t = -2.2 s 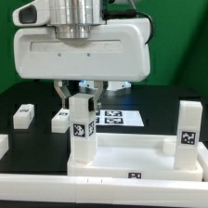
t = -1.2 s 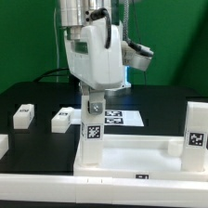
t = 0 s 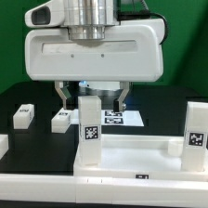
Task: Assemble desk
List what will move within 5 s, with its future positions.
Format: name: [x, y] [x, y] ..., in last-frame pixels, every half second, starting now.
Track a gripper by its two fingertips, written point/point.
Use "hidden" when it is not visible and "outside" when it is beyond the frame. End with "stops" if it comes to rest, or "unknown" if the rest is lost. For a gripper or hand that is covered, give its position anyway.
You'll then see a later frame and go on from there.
gripper: [73, 110]/[114, 111] [72, 111]/[115, 111] [83, 111]/[102, 111] [83, 111]/[101, 111] [87, 111]/[99, 114] [93, 110]/[99, 114] [95, 110]/[99, 115] [86, 108]/[107, 115] [75, 110]/[113, 114] [73, 112]/[116, 113] [74, 112]/[109, 113]

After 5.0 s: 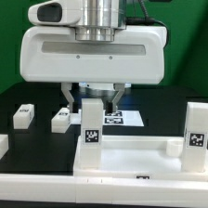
gripper: [74, 112]/[109, 113] [82, 112]/[102, 113] [83, 112]/[100, 114] [89, 112]/[98, 115] [94, 112]/[97, 115] [94, 110]/[101, 118] [86, 112]/[113, 118] [80, 112]/[119, 116] [74, 114]/[118, 115] [71, 114]/[113, 114] [82, 114]/[102, 114]

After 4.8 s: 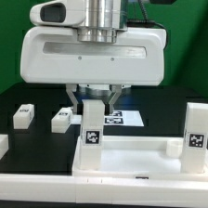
white desk leg: [92, 135] [91, 135] [90, 135] [90, 135] [90, 134] [89, 135] [89, 135] [89, 135] [88, 134] [88, 134] [86, 134]
gripper: [82, 114]/[102, 114] [81, 114]/[100, 115] [83, 113]/[97, 116] [89, 112]/[94, 115] [88, 111]/[94, 116] [79, 110]/[104, 118] [71, 111]/[110, 116] [68, 114]/[112, 116] [68, 114]/[110, 115] [80, 114]/[99, 115] [77, 114]/[95, 116]

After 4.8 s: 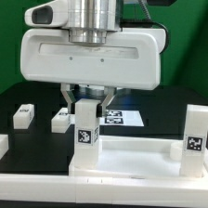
gripper: [79, 114]/[98, 116] [76, 113]/[93, 116] [72, 110]/[98, 115] [94, 93]/[122, 98] [94, 94]/[122, 100] [109, 105]/[121, 112] [118, 108]/[122, 116] [118, 122]/[120, 134] [117, 137]/[118, 151] [116, 142]/[117, 147] [116, 144]/[116, 145]

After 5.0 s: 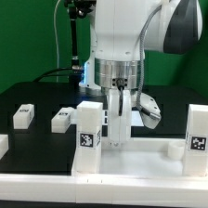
white desk leg: [89, 137] [84, 133] [78, 132] [102, 134] [125, 131] [156, 129] [161, 123] [174, 121] [169, 116] [166, 112] [164, 110]
white desk top: [142, 163] [129, 155] [122, 152] [119, 148] [116, 144] [124, 144] [125, 142] [127, 141] [121, 140] [116, 140] [116, 141]
white desk leg: [198, 140] [185, 131] [177, 129] [177, 120] [165, 112] [159, 106] [144, 105] [134, 103] hidden hidden hidden
gripper: [116, 144]/[116, 145] [104, 136]/[104, 138] [94, 135]/[95, 136] [84, 136]/[85, 137] [79, 136]/[81, 137] [85, 142]/[88, 143] [84, 143]/[88, 143] [94, 146]/[97, 146] [97, 146]/[100, 146] [106, 147]/[108, 147] [111, 148]/[112, 147]

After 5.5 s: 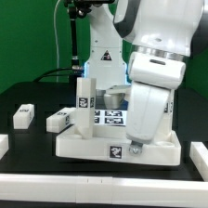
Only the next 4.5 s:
white desk leg: [163, 110] [168, 113] [172, 116] [177, 119] [181, 123] stops
white desk top: [120, 143] [124, 148] [129, 153] [135, 157] [140, 162] stops
white desk leg: [85, 108] [85, 111] [84, 115] [88, 118] [93, 121] stops
gripper: [134, 152]/[134, 151] [133, 155]/[133, 154] [147, 161]/[147, 159] [155, 169]/[155, 167] [166, 169]/[166, 168] [166, 169]/[160, 154] [139, 141]/[139, 130] [136, 141]/[139, 131] [128, 139]/[146, 133] [110, 134]/[149, 136]

